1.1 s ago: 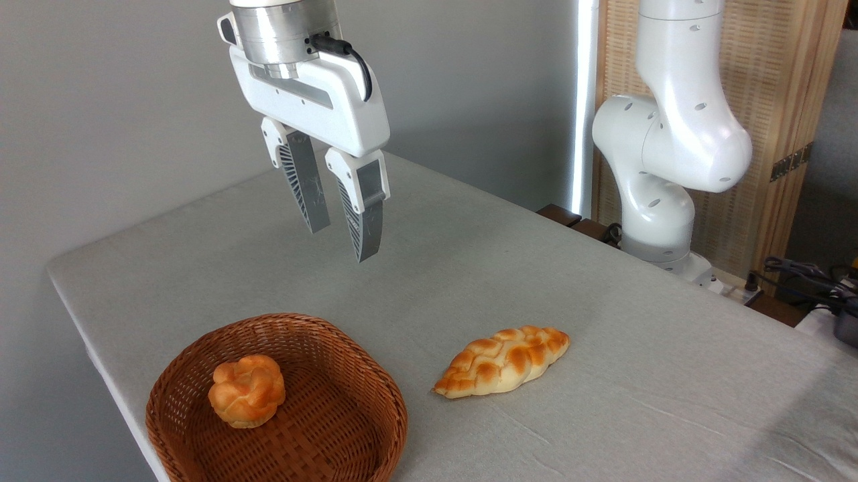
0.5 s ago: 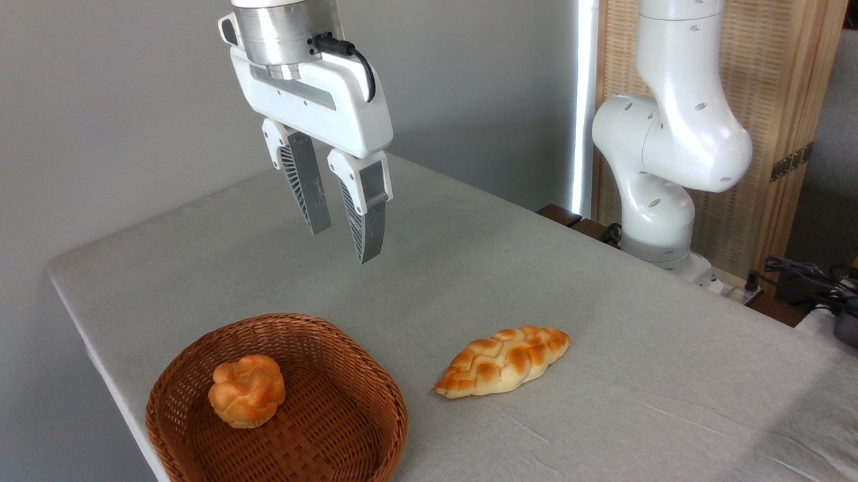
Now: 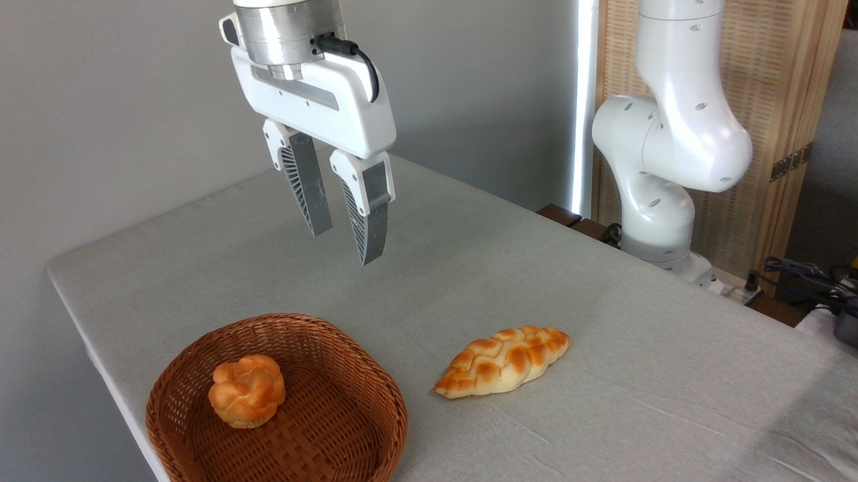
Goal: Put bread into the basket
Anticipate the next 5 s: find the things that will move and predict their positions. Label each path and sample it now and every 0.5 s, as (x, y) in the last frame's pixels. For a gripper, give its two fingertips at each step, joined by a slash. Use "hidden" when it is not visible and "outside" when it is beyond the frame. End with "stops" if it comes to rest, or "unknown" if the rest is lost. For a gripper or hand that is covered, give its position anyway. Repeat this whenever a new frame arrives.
long braided bread: (501, 360) (501, 360) (501, 360) (501, 360) (501, 360) (501, 360) (501, 361) (499, 357) (457, 335) (351, 336) (283, 385)
robot gripper: (323, 233)/(371, 261) (387, 242)/(437, 274) (430, 275)/(475, 310) (473, 307)/(513, 346) (499, 329)/(535, 368) (499, 336)/(533, 372) (500, 342)/(531, 372) (503, 341)/(525, 361) (465, 319)/(485, 335) (366, 318)/(390, 336) (301, 355)/(324, 380)

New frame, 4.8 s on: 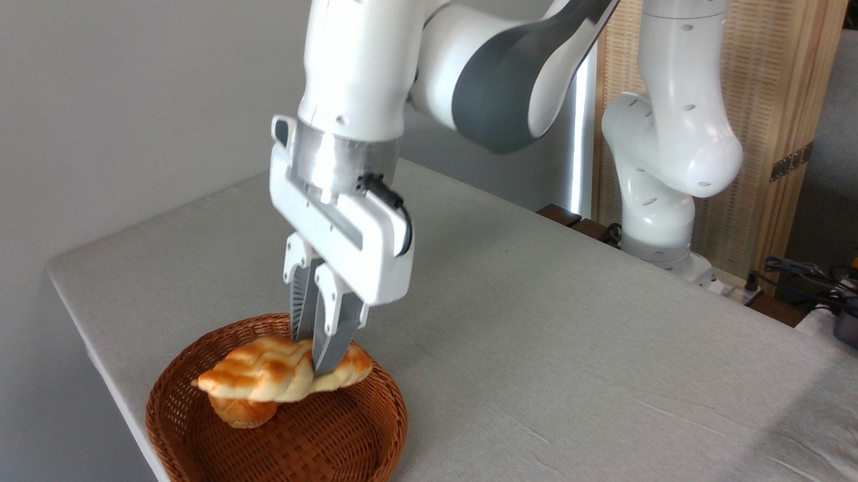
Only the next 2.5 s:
long braided bread: (282, 371) (285, 407) (289, 443) (292, 458) stops
robot gripper: (304, 352)/(324, 372) (295, 358)/(322, 392) (285, 364)/(320, 411) (274, 355)/(316, 406) (296, 285)/(348, 327) (312, 258)/(366, 287)

